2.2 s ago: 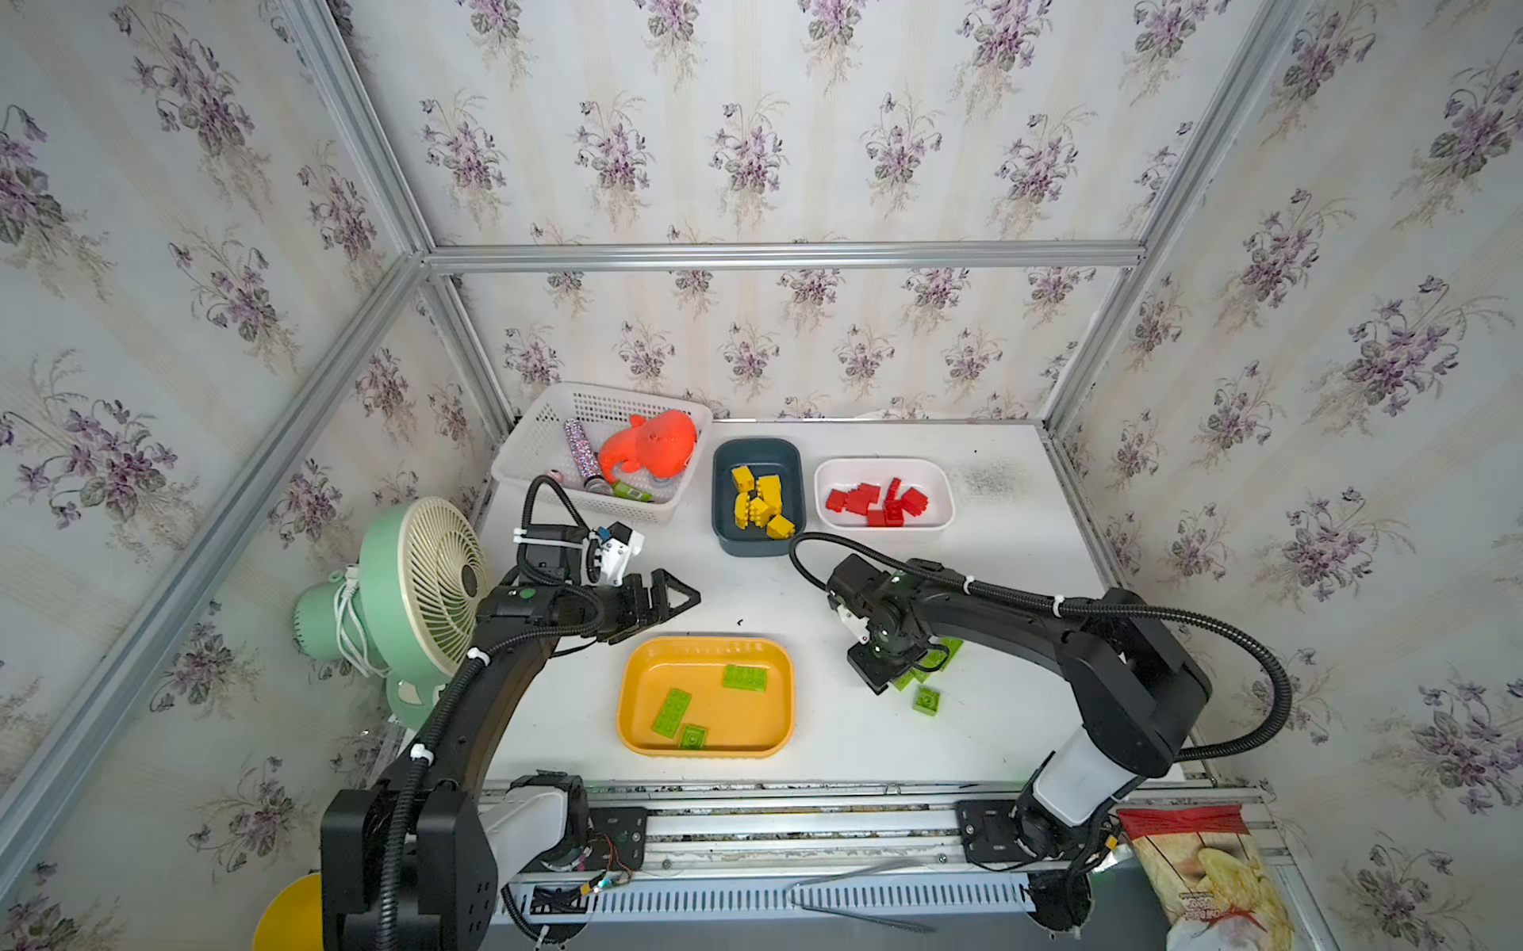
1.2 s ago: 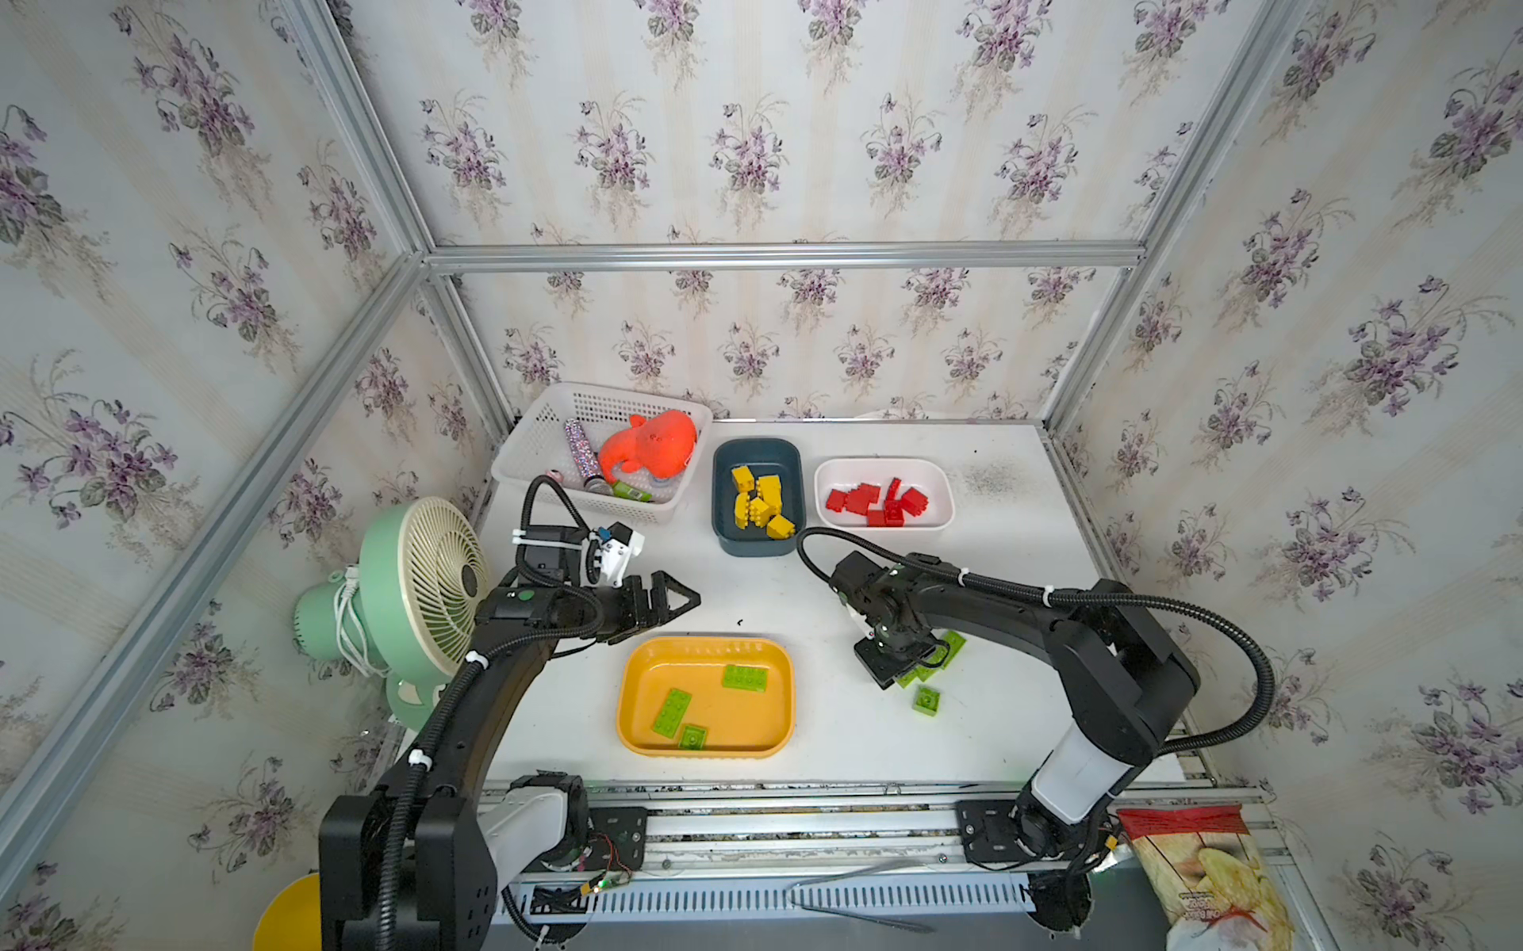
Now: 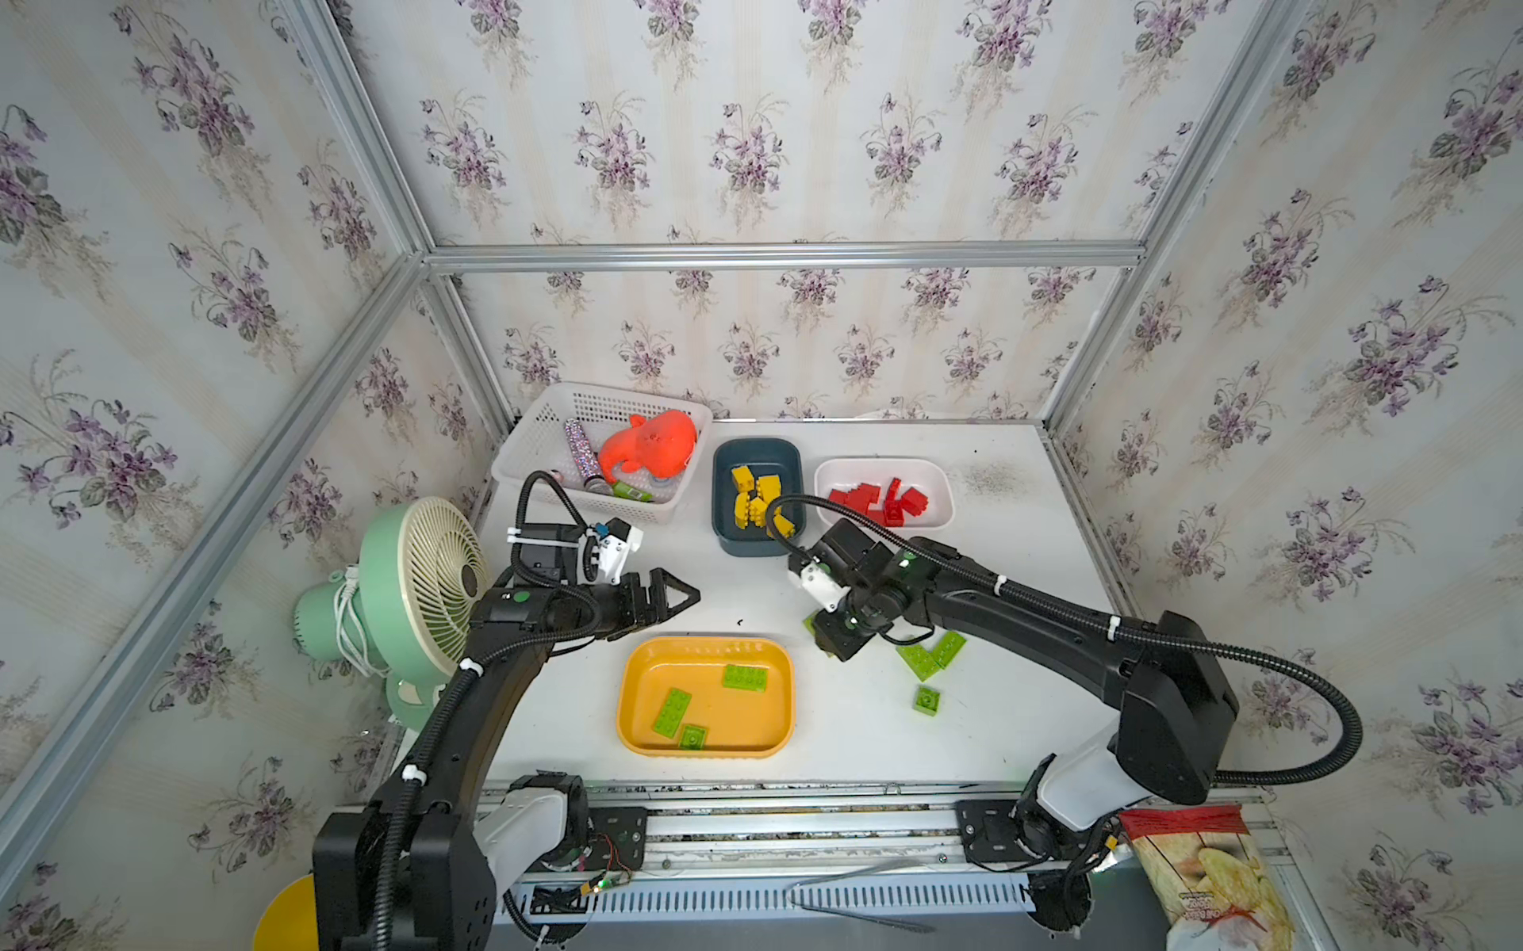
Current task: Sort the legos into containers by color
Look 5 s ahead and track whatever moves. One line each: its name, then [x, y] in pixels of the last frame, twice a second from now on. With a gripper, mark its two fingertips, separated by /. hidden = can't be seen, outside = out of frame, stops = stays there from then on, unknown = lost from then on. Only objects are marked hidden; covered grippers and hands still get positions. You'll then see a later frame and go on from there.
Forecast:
long green lego brick: [823, 632] [740, 699] [735, 711] stops
long green lego brick: [919, 661] hidden [919, 661] [916, 660] [911, 660] [906, 659] [831, 655] [731, 671] [704, 700] stops
robot's right gripper: [817, 643]/[830, 631] [732, 713]/[740, 695] [761, 681]/[778, 651] [881, 647]/[913, 630] [892, 659]/[923, 645] [895, 666]/[911, 660] [832, 643]/[846, 632] [712, 686]/[722, 671] [704, 685]/[721, 660] [847, 613]/[878, 603] [940, 644]/[979, 661]

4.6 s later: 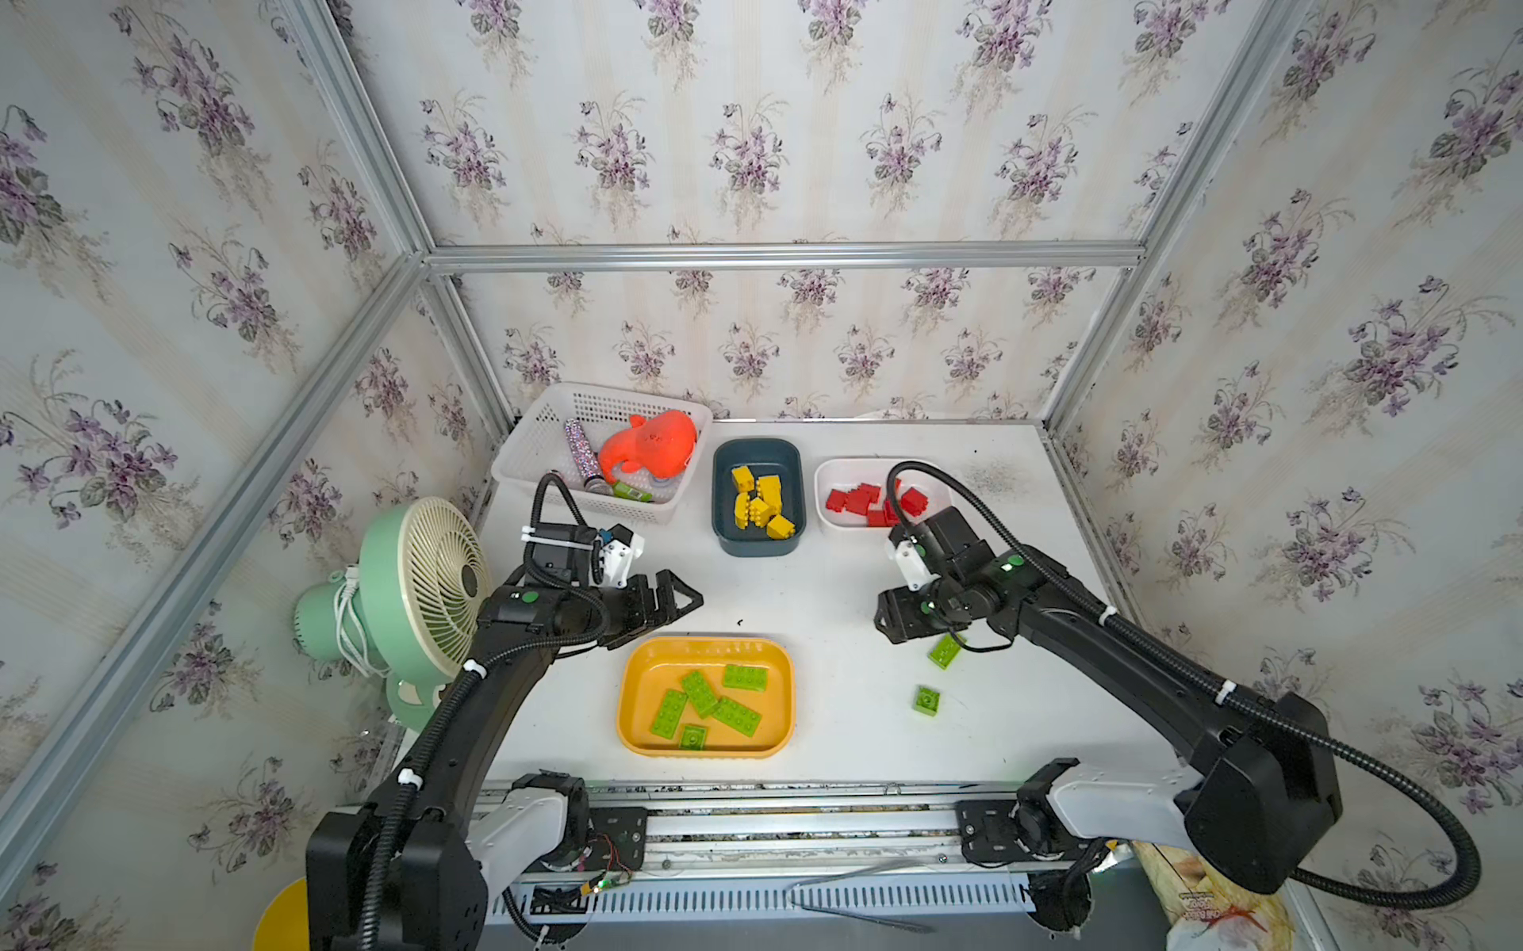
long green lego brick: [947, 649] [947, 649] [947, 651] [943, 651] hidden [787, 653] [761, 691] stops
robot's left gripper: [659, 621]/[701, 601] [662, 619]/[704, 599] [662, 622]/[704, 603] [662, 622]/[704, 603] [661, 620]/[704, 602] [658, 620]/[701, 602] [656, 632]/[699, 612] [672, 632]/[712, 614] [681, 640]/[721, 623] stops
robot's right gripper: [876, 620]/[910, 612] [942, 643]/[980, 664] [927, 638]/[954, 658] [930, 642]/[949, 655] [887, 604]/[904, 610] [760, 680]/[773, 666] [749, 705]/[766, 680] [831, 660]/[863, 640] [916, 692]/[959, 697] [906, 691]/[937, 698] [886, 669]/[905, 670]

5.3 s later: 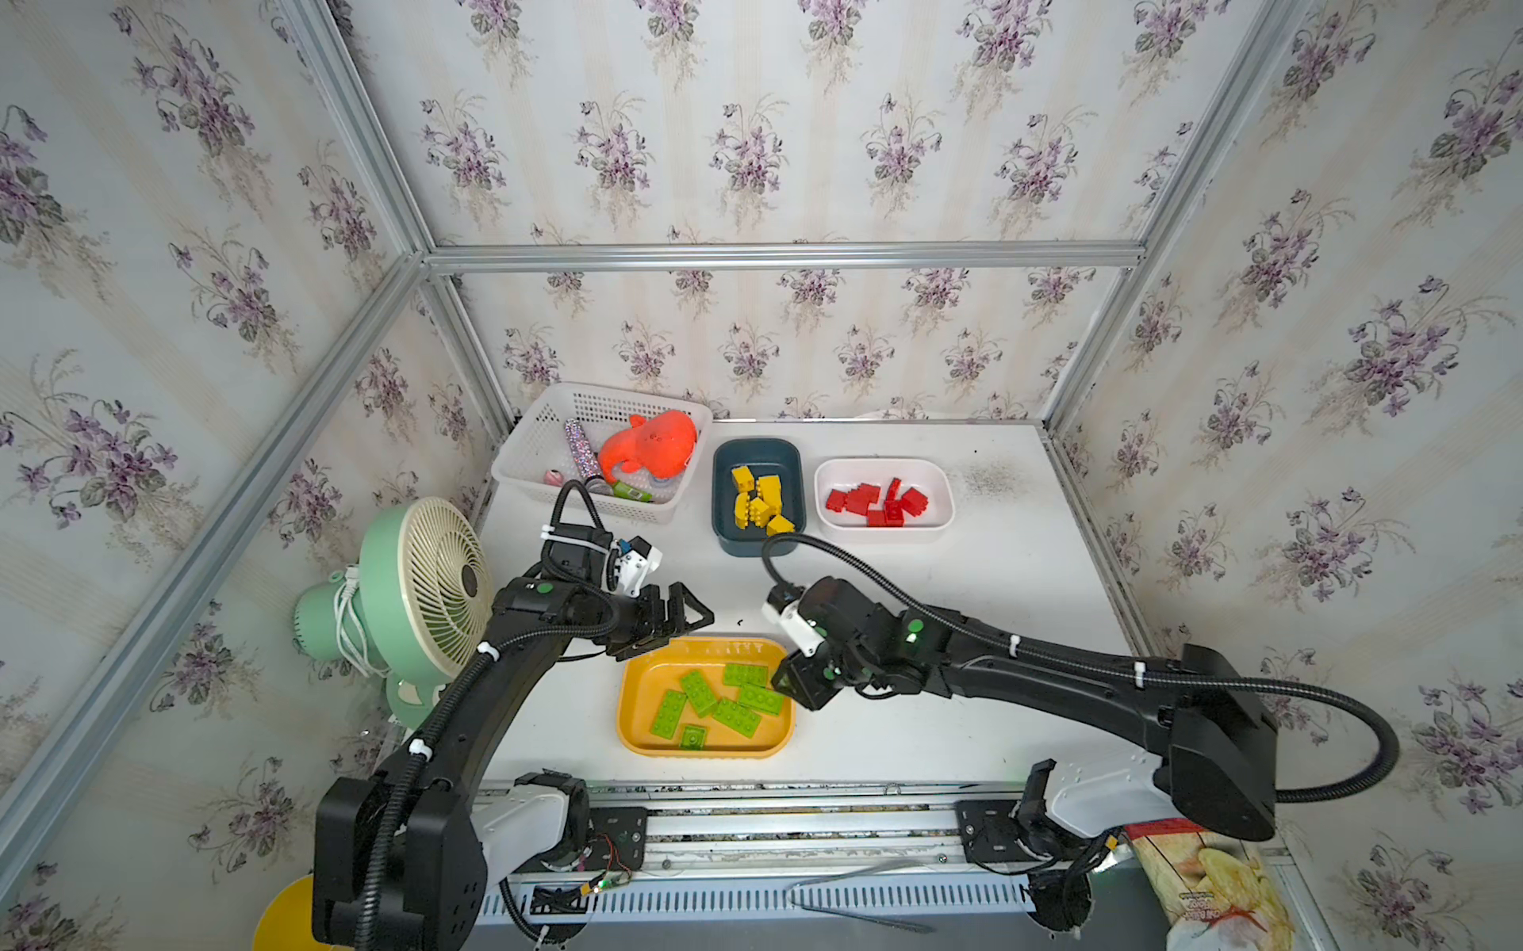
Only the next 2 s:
robot's left gripper: [669, 639]/[712, 619] [658, 642]/[702, 621] [602, 608]/[659, 596] [562, 584]/[621, 575] [570, 549]/[630, 546]
robot's right gripper: [771, 684]/[785, 672] [711, 734]/[725, 704] [818, 618]/[858, 594] [934, 561]/[991, 557] [928, 548]/[983, 541]

